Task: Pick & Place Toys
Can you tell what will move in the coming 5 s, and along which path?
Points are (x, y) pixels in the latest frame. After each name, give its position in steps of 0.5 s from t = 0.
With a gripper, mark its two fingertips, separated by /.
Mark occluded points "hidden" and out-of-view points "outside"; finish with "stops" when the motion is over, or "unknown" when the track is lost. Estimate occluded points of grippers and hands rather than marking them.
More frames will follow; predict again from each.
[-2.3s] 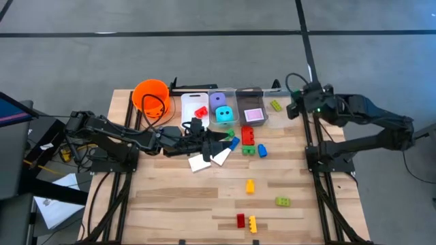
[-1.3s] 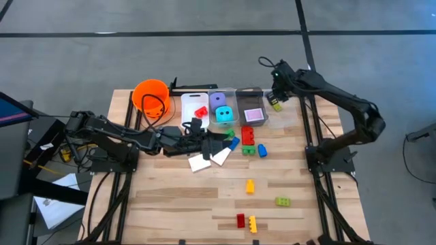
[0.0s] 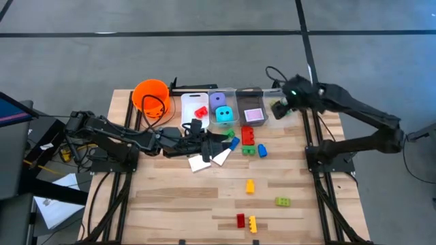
robot's left gripper: (229, 137)/(232, 144) (229, 136)/(232, 143) (227, 135)/(232, 148) (218, 142)/(226, 152) (193, 144)/(199, 159) (190, 143)/(197, 156) (177, 146)/(183, 157) (172, 144)/(177, 157) (172, 143)/(177, 155) (175, 145)/(180, 157) (175, 146)/(180, 158)
robot's right gripper: (273, 105)/(285, 98) (275, 136)/(283, 126) (262, 170)/(271, 158) (264, 180)/(273, 168) (264, 180)/(272, 168) (263, 177)/(271, 164) (258, 170)/(268, 158) (256, 164)/(266, 153) (255, 162)/(265, 152) (254, 160)/(264, 150) (249, 170)/(260, 160)

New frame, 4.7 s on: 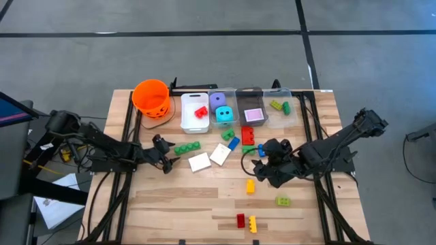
long green brick: (187, 148) (191, 144) (195, 140) (197, 131) (190, 110) (193, 115) (195, 119) (196, 123) stops
robot's left gripper: (175, 145)/(180, 158) (176, 145)/(181, 156) (182, 147)/(184, 151) (192, 136)/(194, 139) (183, 112)/(188, 114) (182, 109)/(187, 110) (182, 109)/(188, 110) (199, 122)/(202, 124) (202, 157)/(202, 163) (198, 158)/(198, 171) (186, 155)/(188, 171)
robot's right gripper: (252, 160)/(263, 151) (249, 174)/(259, 163) (249, 175)/(259, 164) (245, 172)/(254, 159) (242, 171)/(249, 157) (243, 175)/(250, 160) (243, 175)/(250, 160) (245, 177)/(251, 161) (249, 177)/(254, 161) (250, 177)/(256, 162) (247, 172)/(255, 158)

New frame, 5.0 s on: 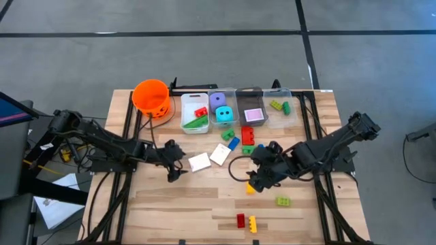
playing card box: (200, 162) (200, 162) (200, 162) (200, 162) (201, 163) (195, 160) (197, 165) (203, 172) (207, 172) (210, 170) (211, 168)
robot's left gripper: (186, 155)/(188, 171) (185, 154)/(187, 170) (192, 156)/(195, 172) (196, 157)/(200, 172) (197, 160)/(201, 170) (200, 163)/(199, 168) (198, 163)/(189, 164) (213, 177)/(204, 179) (216, 174)/(206, 176) (217, 171)/(207, 173) (217, 170)/(208, 172)
robot's right gripper: (247, 172)/(255, 158) (245, 168)/(254, 155) (245, 166)/(254, 154) (248, 167)/(256, 153) (249, 169)/(257, 155) (237, 168)/(240, 149) (225, 169)/(226, 148) (226, 178)/(223, 157) (228, 184)/(224, 163) (225, 177)/(222, 157) (222, 166)/(221, 155)

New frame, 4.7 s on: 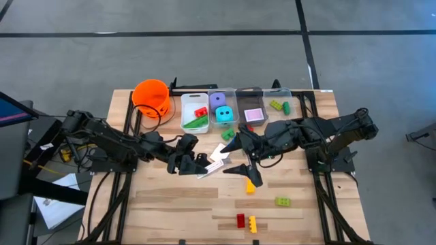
playing card box: (211, 169) (212, 168) (213, 167) (218, 160) (239, 130) (260, 99) (258, 98) (256, 107) (253, 115) stops
robot's left gripper: (217, 171)/(207, 172) (218, 168)/(208, 170) (218, 167)/(207, 169) (214, 163)/(201, 165) (220, 150)/(215, 151) (220, 145)/(221, 146) (218, 158)/(219, 161) (217, 159)/(218, 161) (217, 159)/(218, 162) (216, 153)/(218, 163) (211, 137)/(217, 151)
robot's right gripper: (223, 171)/(221, 153) (222, 163)/(221, 159) (221, 163)/(221, 159) (229, 160)/(229, 156) (260, 130)/(262, 127) (263, 97)/(265, 94) (263, 94)/(264, 92) (258, 106)/(262, 101) (251, 116)/(259, 106) (241, 154)/(249, 142) (245, 164)/(255, 154)

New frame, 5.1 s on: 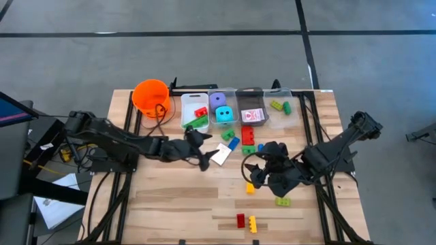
robot's left gripper: (212, 136)/(219, 150) (219, 135)/(226, 145) (219, 134)/(226, 143) (226, 131)/(233, 140) (221, 134)/(228, 142) (224, 140)/(227, 142) (233, 151)/(233, 151) (226, 139)/(228, 146) (221, 134)/(222, 144) (221, 136)/(221, 144) (223, 137)/(224, 138)
robot's right gripper: (245, 163)/(255, 154) (244, 159)/(254, 149) (244, 159)/(253, 147) (245, 166)/(254, 153) (245, 167)/(254, 155) (245, 167)/(254, 155) (245, 166)/(253, 153) (245, 166)/(253, 153) (241, 160)/(250, 148) (240, 155)/(250, 146) (240, 156)/(250, 146)

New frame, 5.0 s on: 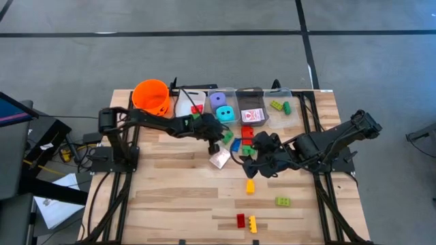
small green brick: (227, 137) (227, 136) (228, 136) (228, 138) (229, 140) (230, 141) (222, 121) hidden hidden hidden hidden
robot's left gripper: (223, 137)/(224, 138) (226, 132)/(230, 136) (227, 136)/(232, 143) (226, 132)/(231, 139) (225, 137)/(230, 143) (226, 141)/(229, 145) (229, 120)/(232, 125) (199, 102)/(202, 107) (187, 103)/(197, 110) (219, 126)/(225, 135) (232, 141)/(234, 158)
robot's right gripper: (240, 156)/(250, 146) (241, 160)/(250, 149) (249, 169)/(256, 155) (255, 178)/(261, 163) (253, 171)/(260, 157) (250, 162)/(258, 149) (244, 157)/(252, 145) (239, 155)/(246, 143) (238, 156)/(246, 144) (251, 159)/(259, 147) (267, 163)/(279, 155)

